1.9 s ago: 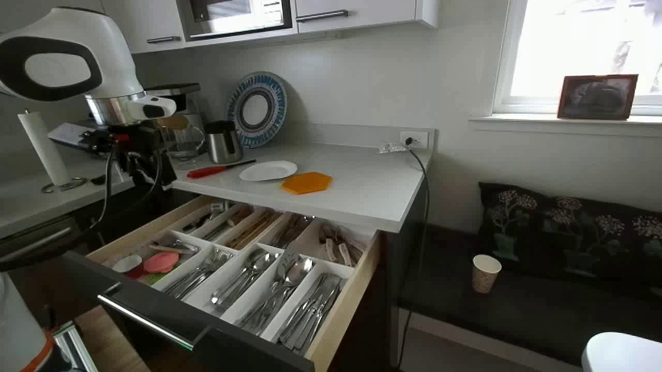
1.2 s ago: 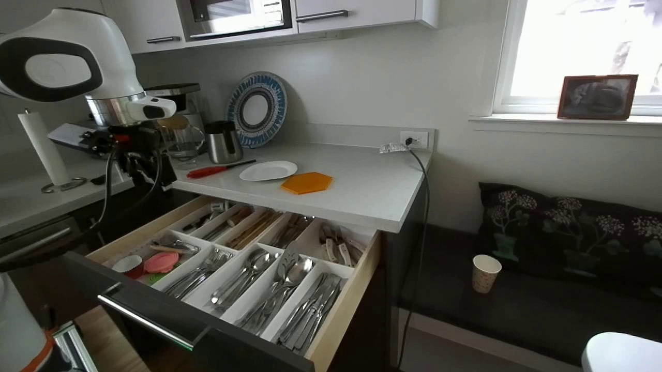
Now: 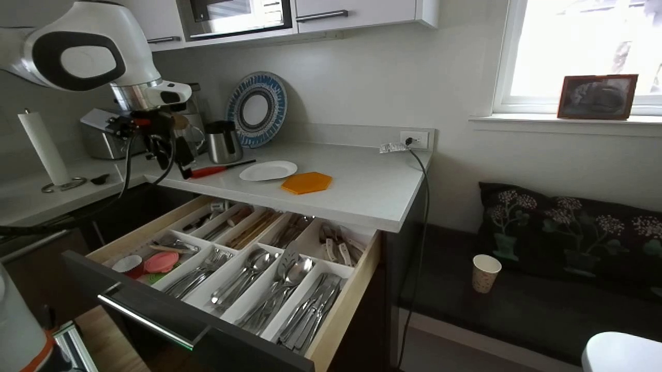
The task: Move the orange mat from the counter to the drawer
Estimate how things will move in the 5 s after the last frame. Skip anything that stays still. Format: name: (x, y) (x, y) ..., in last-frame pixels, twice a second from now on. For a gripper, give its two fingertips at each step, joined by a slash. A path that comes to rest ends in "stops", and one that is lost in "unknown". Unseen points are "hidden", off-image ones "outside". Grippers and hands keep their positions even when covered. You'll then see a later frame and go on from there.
gripper: (190, 178)/(169, 170) (209, 172)/(192, 164) (243, 167)/(229, 157) (271, 173)/(258, 161) (291, 188)/(279, 174) (295, 189)/(283, 175) (297, 191)/(286, 177) (307, 194)/(298, 178) (307, 194)/(300, 177) (305, 187)/(301, 168) (306, 186)/(302, 167)

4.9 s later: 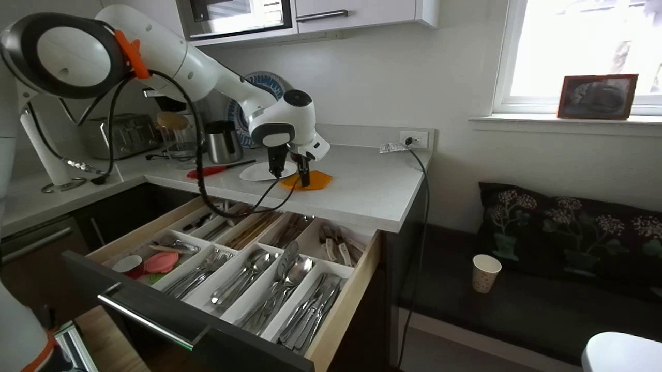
gripper: (306, 185)/(302, 166) (307, 187)/(303, 168) (311, 192)/(307, 176) (310, 195)/(307, 179) (308, 196)/(305, 183) (308, 194)/(304, 183) (305, 185)/(304, 182) (306, 184)/(304, 181) (311, 184)/(303, 177) (312, 187)/(301, 180) (312, 187)/(304, 182)

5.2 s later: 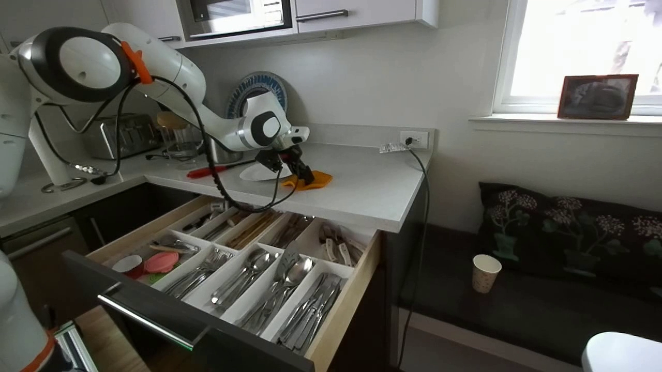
orange hexagonal mat: (307, 182) (306, 181) (306, 178) (299, 186) (297, 222) (298, 242) stops
gripper: (311, 187)/(306, 184) (308, 186)/(307, 186) (305, 179)/(305, 179) (303, 179)/(303, 179) (261, 185)/(261, 185) (241, 191)/(239, 189) (269, 195)/(260, 184) (270, 194)/(257, 181) (262, 234)/(254, 212) (253, 271)/(249, 242) (252, 268)/(250, 239)

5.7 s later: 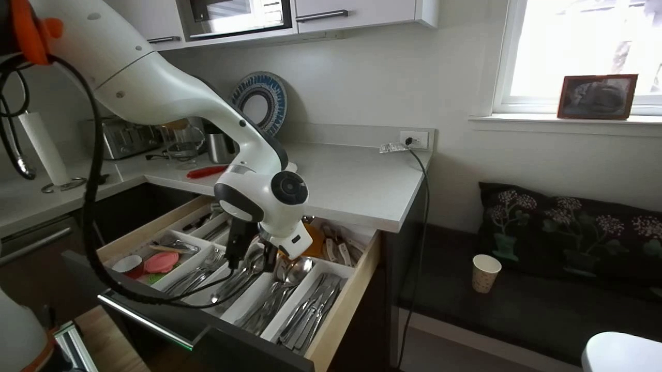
orange hexagonal mat: (298, 242) (296, 242) (294, 243) (271, 242) (234, 241) (192, 238) (141, 223) (129, 206) (134, 209) (142, 216) (151, 223)
gripper: (266, 266)/(269, 236) (279, 263)/(282, 234) (285, 255)/(286, 241) (287, 246)/(287, 244) (253, 232)/(253, 229) (186, 214)/(186, 211) (137, 201)/(136, 199) (123, 188)/(122, 186) (124, 190)/(123, 188) (138, 205)/(136, 203) (147, 205)/(146, 203)

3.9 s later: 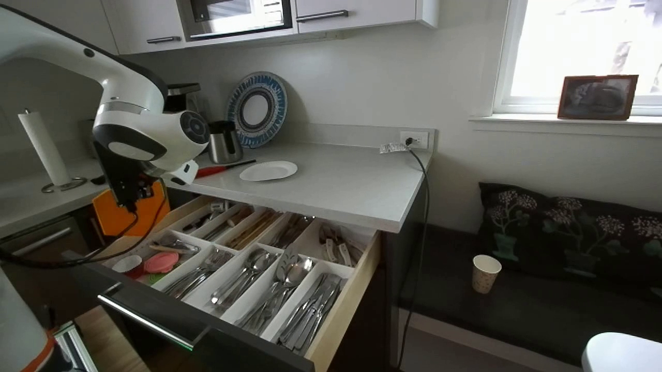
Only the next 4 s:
orange hexagonal mat: (131, 208) (140, 214) (148, 221) (153, 224) (153, 224) (156, 232) (158, 244) (157, 259) (157, 263)
gripper: (124, 188)/(123, 186) (134, 202)/(132, 200) (145, 206)/(144, 204) (147, 207)/(146, 205) (149, 202)/(148, 200) (152, 216)/(150, 214) (158, 231)/(158, 228) (157, 247)/(154, 238) (166, 233)/(146, 216)

